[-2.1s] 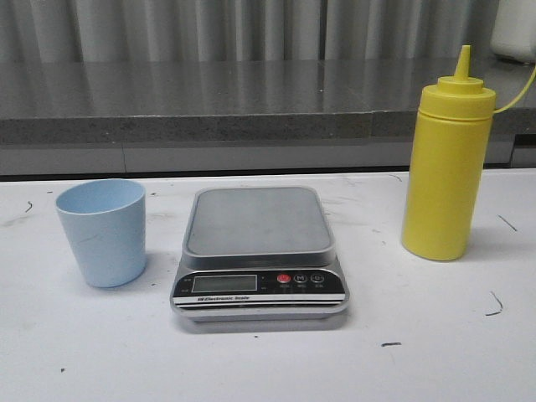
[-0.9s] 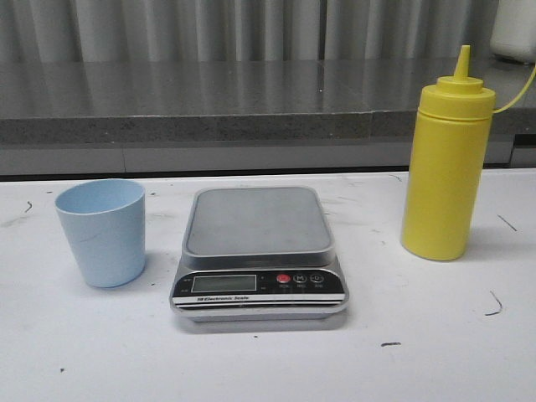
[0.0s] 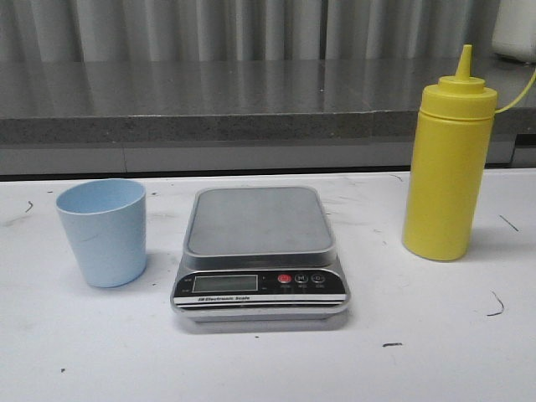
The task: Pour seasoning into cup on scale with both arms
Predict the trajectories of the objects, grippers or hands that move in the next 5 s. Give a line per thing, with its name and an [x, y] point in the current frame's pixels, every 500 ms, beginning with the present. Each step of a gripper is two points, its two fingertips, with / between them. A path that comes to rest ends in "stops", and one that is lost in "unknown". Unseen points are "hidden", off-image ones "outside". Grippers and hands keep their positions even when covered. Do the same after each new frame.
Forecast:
light blue cup: [103, 232] [103, 232] [103, 232] [103, 232] [103, 232] [103, 232] [100, 222] [189, 164] [249, 175] [257, 178] [257, 178]
robot's left gripper: outside outside outside [55, 120]/[113, 143] [106, 183]/[152, 215] [125, 225]/[153, 246] [133, 231]/[135, 232] [219, 149]/[221, 149] [290, 182]/[292, 182] [269, 172]/[306, 186] [272, 89]/[295, 93]

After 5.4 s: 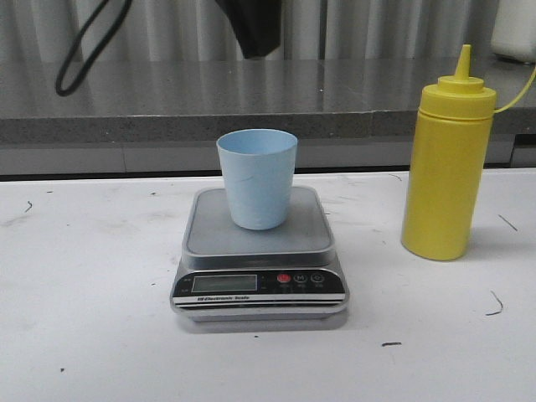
yellow squeeze bottle: [447, 164] [447, 164] [447, 164] [447, 164] [447, 164] [447, 164] [447, 164] [447, 164] [447, 164] [445, 163] [425, 109]
robot's left gripper: [261, 51]/[261, 51] [13, 66]/[13, 66] outside outside stops
robot's right gripper: outside outside outside outside outside [509, 143]/outside [447, 212]/[512, 208] [415, 198]/[475, 198] [393, 204]/[449, 203] [395, 209]/[444, 208] [397, 170]/[446, 159]

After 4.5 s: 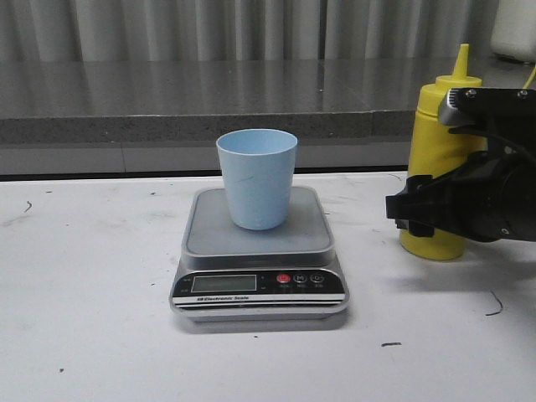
yellow squeeze bottle: [445, 163] [425, 109] [392, 92] [386, 96] [390, 87] [381, 75] [380, 101] [428, 129] [435, 154] [449, 162] [451, 165]
robot's right gripper: [395, 209]/[444, 208] [397, 171]/[446, 159] [378, 145]/[408, 113] [402, 155]/[409, 115] [420, 130]/[417, 90] [381, 126]/[409, 97] [347, 155]/[391, 146] [392, 172]/[437, 172] [388, 202]/[432, 199] [401, 209]/[447, 208] [401, 199]/[458, 198]

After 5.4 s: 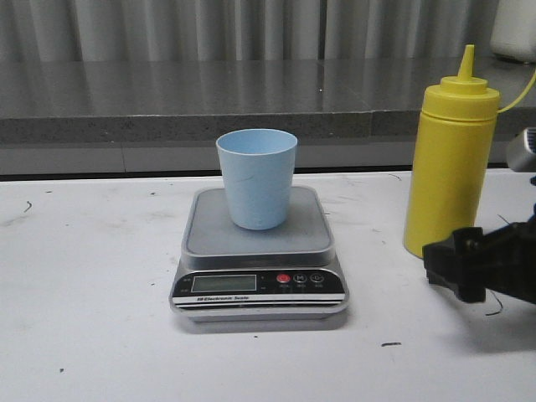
robot's right gripper: [431, 262]/[493, 260] [517, 272]/outside outside outside outside stops

